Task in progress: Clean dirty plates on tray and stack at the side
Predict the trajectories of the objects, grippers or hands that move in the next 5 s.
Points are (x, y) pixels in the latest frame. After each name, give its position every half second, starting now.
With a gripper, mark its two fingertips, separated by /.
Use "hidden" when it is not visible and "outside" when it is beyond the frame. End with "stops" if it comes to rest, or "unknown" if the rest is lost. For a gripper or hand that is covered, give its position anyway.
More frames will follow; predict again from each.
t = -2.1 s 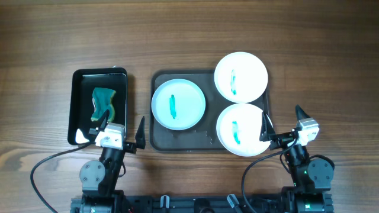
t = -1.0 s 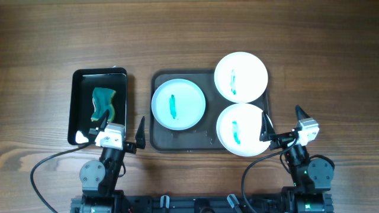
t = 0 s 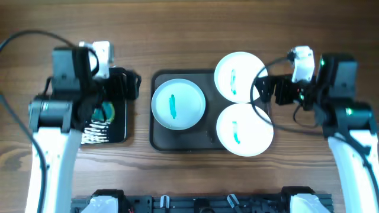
green and yellow sponge: (104, 105) (104, 105) (104, 106) (104, 107) (103, 110) (106, 105) (113, 95) (151, 100) (181, 105) (179, 107) (183, 106)
light blue plate: (178, 104) (178, 104) (177, 104) (177, 104) (177, 104) (177, 103) (176, 101) (180, 99) (183, 98) (177, 100) (175, 101)
robot's left gripper: (105, 81)/(138, 80) (111, 86)/(140, 77) (96, 98)/(125, 84) (94, 104)/(119, 93) (98, 104)/(114, 101) (98, 108)/(105, 106) (111, 91)/(111, 91) (167, 92)/(167, 92) (185, 101)/(185, 101) (167, 101)/(167, 101) (162, 95)/(162, 95)
robot's right gripper: (256, 82)/(283, 79) (211, 89)/(221, 89) (201, 100)/(204, 99) (201, 101)/(201, 101) (201, 101)/(201, 101) (201, 100)/(201, 100) (200, 98)/(201, 98) (201, 99)/(202, 99) (208, 97)/(209, 97) (200, 103)/(200, 103) (200, 103)/(200, 103)

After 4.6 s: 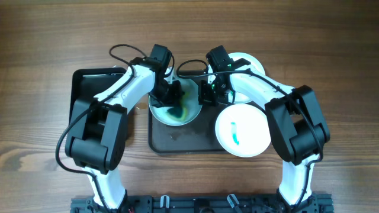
green and yellow sponge: (179, 108) (184, 105) (182, 104) (155, 101) (144, 85) (145, 85) (146, 84) (148, 84) (152, 85) (156, 85) (157, 85)
light blue plate: (175, 101) (175, 101) (175, 102) (178, 100) (193, 89) (195, 85) (232, 89) (292, 77) (297, 87) (302, 97) (303, 99)
robot's left gripper: (179, 104)/(179, 104) (157, 99)/(157, 99) (187, 93)/(187, 93) (154, 85)/(154, 85) (142, 76)/(142, 76) (143, 75)/(143, 75) (144, 75)/(144, 75) (145, 75)/(145, 75) (146, 75)/(146, 75) (156, 76)/(156, 76) (156, 75)/(156, 75)
robot's right gripper: (200, 103)/(200, 103) (200, 103)/(200, 103) (200, 104)/(200, 104) (201, 103)/(201, 103) (222, 84)/(222, 84) (225, 73)/(225, 73) (229, 85)/(230, 85) (323, 110)/(323, 110) (292, 118)/(296, 122) (268, 123)/(273, 125) (267, 130)/(268, 130)

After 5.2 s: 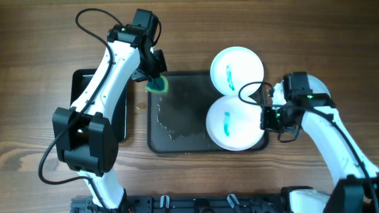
green and yellow sponge: (157, 85) (157, 84) (166, 99) (180, 111) (171, 111) (184, 115) (175, 108) (193, 115) (171, 117) (162, 116) (159, 115)
white plate: (235, 122) (187, 112) (184, 108) (182, 107) (179, 109) (180, 109) (179, 109) (179, 110) (179, 112) (168, 110) (151, 106)
white plate: (237, 72) (237, 72) (237, 72) (237, 72) (237, 72) (237, 72) (237, 72) (237, 72) (237, 72) (227, 72) (213, 72)
dark grey tray: (208, 112) (208, 112) (208, 112) (208, 112) (208, 112) (208, 112) (208, 112) (208, 112) (208, 112) (198, 111) (184, 110)
black water basin: (99, 106) (99, 106) (99, 106) (99, 106) (99, 106) (99, 106) (99, 106) (99, 106) (99, 106) (96, 106) (91, 106)
robot's left gripper: (156, 75)/(156, 75) (156, 75)/(156, 75) (157, 85)/(157, 85) (176, 104)/(177, 104) (167, 99)/(167, 99) (188, 117)/(188, 117) (167, 99)/(167, 99) (195, 112)/(195, 112) (158, 109)/(158, 109) (195, 116)/(195, 116) (163, 108)/(163, 108)
robot's right gripper: (262, 124)/(262, 124) (211, 117)/(213, 117) (209, 109)/(209, 109) (208, 109)/(208, 109) stops

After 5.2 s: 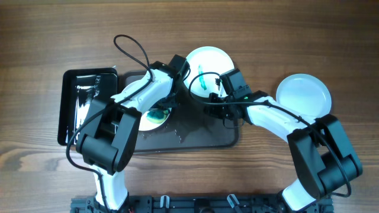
green and yellow sponge: (158, 115) (164, 113) (175, 111) (176, 111) (179, 112) (176, 106) (165, 95) (165, 95) (158, 92) (151, 89) (151, 89)
white plate: (146, 105) (153, 104) (163, 101) (165, 101) (168, 102) (175, 102) (181, 98) (188, 100) (189, 101) (189, 102) (204, 95)
white plate: (208, 72) (208, 72) (208, 72) (208, 72) (213, 73) (221, 72) (229, 68) (235, 74) (236, 76) stops
dark grey tray: (179, 109) (179, 109) (179, 109) (179, 109) (182, 110) (190, 110) (197, 107) (201, 109) stops
robot's left gripper: (155, 107)/(155, 107) (165, 103)/(165, 103) (176, 104)/(176, 104) (177, 104)/(177, 104) (177, 104)/(177, 104) (181, 105)/(181, 105) (165, 87)/(166, 87) (166, 86)/(166, 86) (153, 81)/(153, 81) stops
robot's right gripper: (205, 109)/(205, 109) (207, 111)/(207, 111) (230, 94)/(233, 94) (233, 100)/(238, 100) (234, 103)/(235, 103) (251, 110)/(252, 110) (255, 98)/(255, 98) (257, 105)/(258, 105) (228, 96)/(234, 97) (214, 106)/(219, 106) (231, 93)/(231, 93)

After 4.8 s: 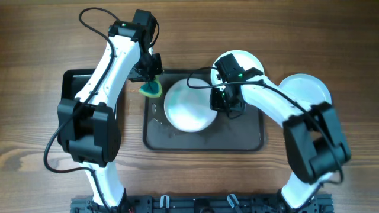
green and yellow sponge: (151, 89) (151, 89) (151, 89) (151, 88) (151, 88) (151, 87) (152, 86) (152, 86) (172, 100) (196, 110) (190, 107)
white plate: (191, 105) (230, 76) (232, 86) (294, 85) (302, 93) stops
white plate: (237, 76) (237, 76) (237, 76) (237, 76) (237, 76) (237, 76) (237, 76) (211, 91) (192, 102) (189, 104) (187, 105)
robot's left gripper: (151, 80)/(151, 80) (151, 79)/(151, 79) (151, 79)/(151, 79) (151, 78)/(151, 78) (151, 78)/(151, 78) (151, 77)/(151, 77) (151, 77)/(151, 77) (151, 77)/(151, 77) (170, 87)/(170, 87) (190, 106)/(190, 106) (170, 105)/(170, 105)
robot's right gripper: (216, 107)/(216, 107) (261, 77)/(261, 77) (256, 67)/(257, 67) (313, 90)/(313, 90) (328, 105)/(330, 107) (270, 61)/(279, 62) (260, 70)/(263, 70) (246, 89)/(246, 89) (214, 104)/(214, 104) stops

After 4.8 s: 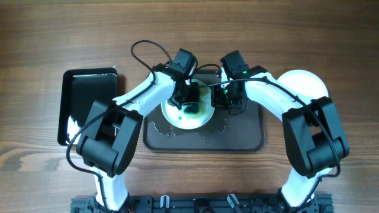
green and yellow sponge: (193, 106) (186, 107) (179, 108) (188, 107) (169, 95) (159, 86) stops
white plate: (188, 104) (187, 105) (186, 106) (186, 105) (185, 105) (214, 100) (226, 103) (223, 119) (223, 119) (220, 115) (226, 95)
robot's left gripper: (193, 102)/(193, 102) (192, 113)/(192, 113) (172, 100)/(172, 100) (188, 99)/(188, 99) (166, 91)/(166, 91) (158, 76)/(158, 76) stops
robot's right gripper: (214, 105)/(214, 105) (213, 105)/(213, 105) (211, 105)/(212, 105) (212, 104)/(212, 104) (211, 105)/(211, 105) (237, 93)/(237, 93) (239, 84)/(239, 84) (258, 94)/(264, 95) (245, 113)/(253, 114) (242, 115)/(242, 115) (254, 92)/(254, 92)

